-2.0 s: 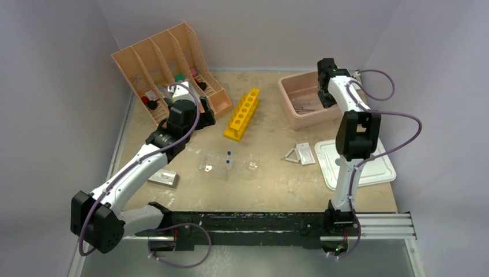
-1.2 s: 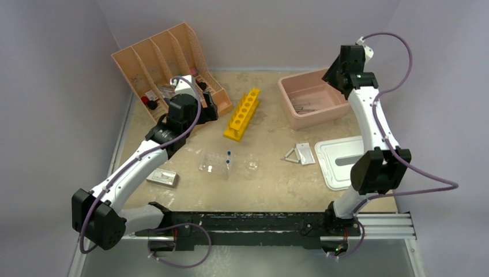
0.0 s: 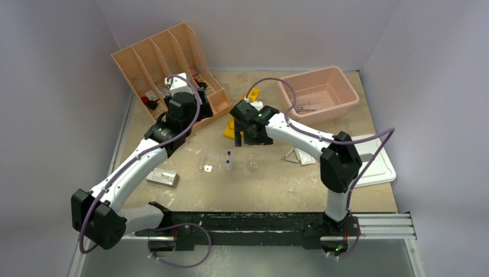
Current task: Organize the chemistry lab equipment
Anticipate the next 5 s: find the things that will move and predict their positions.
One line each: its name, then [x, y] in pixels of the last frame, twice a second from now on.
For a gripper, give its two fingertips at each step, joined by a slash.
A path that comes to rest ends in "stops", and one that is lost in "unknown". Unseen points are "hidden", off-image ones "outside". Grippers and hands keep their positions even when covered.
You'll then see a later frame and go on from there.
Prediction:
clear glass dish: [251, 164] [251, 164] [258, 165] [262, 165] [280, 139] [298, 113] [312, 95] [307, 104] [304, 108] stops
robot's right gripper: [243, 143]/[264, 142] [246, 153]/[265, 153] [251, 163]/[269, 162] [252, 165]/[269, 166] [256, 165]/[269, 165] [262, 118]/[276, 118] [305, 93]/[318, 95] [295, 107]/[307, 108] stops

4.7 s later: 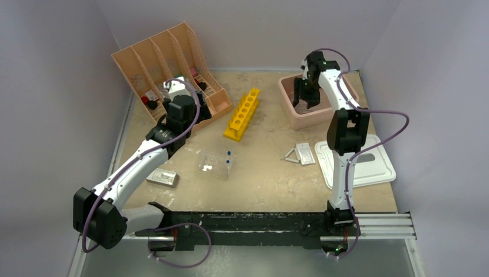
white clay triangle: [291, 156] [291, 156] [291, 156] [291, 156] [291, 156] [291, 156] [291, 156] [289, 156] [284, 154] [283, 133] [298, 93]
robot's right gripper: [295, 107]/[306, 108] [294, 109]/[308, 110] [292, 102]/[308, 104] [309, 86]/[325, 89] [310, 131]/[321, 133] [297, 151]/[302, 152] [295, 151]/[299, 151] [294, 153]/[296, 154] [292, 153]/[292, 153] [285, 130]/[285, 130] [309, 84]/[309, 84]

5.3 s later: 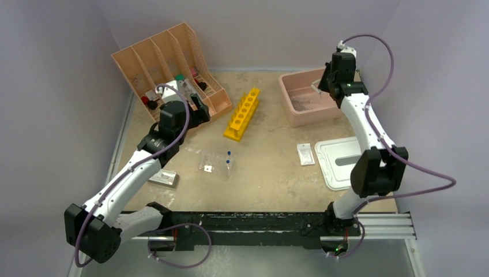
white clay triangle: [318, 86] [320, 97] [322, 105] stops
small white packet: [305, 154] [305, 154] [305, 154] [305, 154] [305, 154] [305, 154] [305, 154] [295, 156] [294, 157] [293, 157] [293, 146]
robot's left gripper: [187, 113]/[206, 107] [195, 106]/[214, 101] [196, 103]/[215, 99] [195, 102]/[214, 97] [199, 101]/[217, 98] [224, 105]/[241, 107] [238, 114]/[252, 117] [238, 114]/[252, 117] [236, 114]/[251, 117] stops
robot's right gripper: [324, 84]/[324, 84] [326, 102]/[326, 102] [326, 102]/[330, 103] [332, 86]/[342, 88] [330, 118]/[340, 122] [310, 145]/[321, 149] [299, 152]/[310, 156] [292, 156]/[298, 158] [291, 152]/[302, 156] [293, 158]/[300, 160] [295, 153]/[295, 153]

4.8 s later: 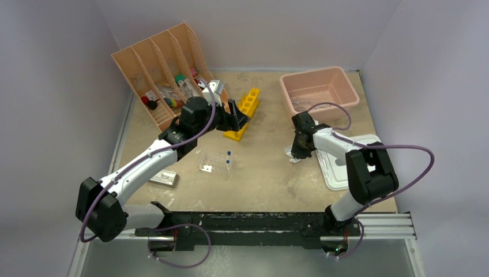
small white packet: [293, 155] [291, 130] [311, 94] [314, 98] [315, 103] stops
robot's left gripper: [234, 116]/[249, 118] [233, 115]/[249, 118] [232, 115]/[248, 118] [231, 110]/[248, 114] [232, 112]/[248, 117] [230, 111]/[247, 115] [228, 111]/[245, 114] [213, 112]/[232, 112] [202, 117]/[221, 115] stops
robot's right gripper: [295, 157]/[296, 157] [293, 135]/[293, 135] [314, 95]/[314, 95] [315, 105]/[315, 105] [313, 105]/[317, 106] [318, 95]/[326, 97] [330, 110]/[340, 114] [321, 146]/[333, 153] [317, 142]/[325, 147] [317, 144]/[322, 147] [317, 144]/[319, 145]

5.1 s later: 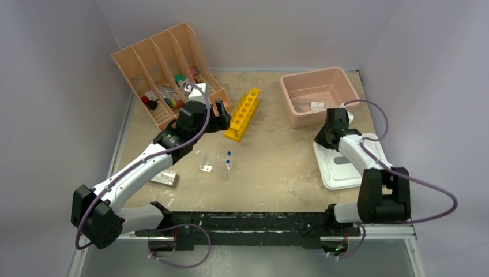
white bin lid: [352, 161] [345, 162] [339, 162] [337, 162] [337, 164] [329, 143] [299, 79] [292, 56] [291, 40] [303, 42] [326, 58]
robot's left gripper: [212, 117]/[230, 116] [249, 128]/[265, 130] [286, 146]/[300, 148] [304, 153]/[311, 152] [313, 153]/[314, 153] [307, 140]/[308, 139] [274, 75]/[276, 74] [266, 54]/[267, 52] [258, 42]/[257, 40] [252, 56]/[255, 42] [243, 62]/[252, 50]
robot's right gripper: [317, 140]/[319, 142] [315, 135]/[317, 137] [312, 133]/[313, 135] [310, 132]/[311, 134] [309, 135]/[310, 137] [313, 115]/[321, 124] [321, 97]/[331, 109] [313, 72]/[317, 84] [308, 45]/[308, 48] [314, 45]/[314, 47] [342, 59]/[341, 61]

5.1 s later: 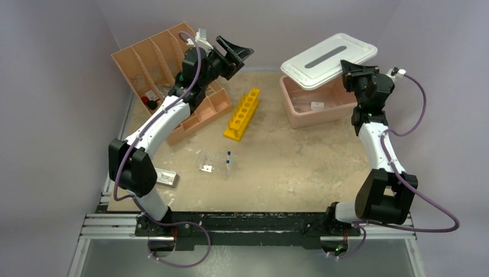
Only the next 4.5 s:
white bin lid: [329, 60] [329, 81] [332, 88] [331, 89] [332, 88] [337, 74] [326, 69] [325, 80] [325, 84] [324, 89]
robot's left gripper: [244, 63]/[252, 51] [258, 79]/[271, 72] [258, 81]/[271, 75] [259, 82]/[272, 76] [259, 81]/[272, 75] [260, 82]/[273, 76] [262, 87]/[279, 82] [271, 90]/[286, 87] [276, 96]/[292, 94] [276, 93]/[292, 91]
robot's right gripper: [342, 62]/[342, 64] [339, 81]/[339, 84] [339, 86]/[340, 100] [332, 93]/[336, 106] [328, 93]/[329, 96] [333, 80]/[334, 82] [327, 76]/[327, 78] [328, 87]/[328, 89] [329, 92]/[329, 98] [328, 95]/[329, 107]

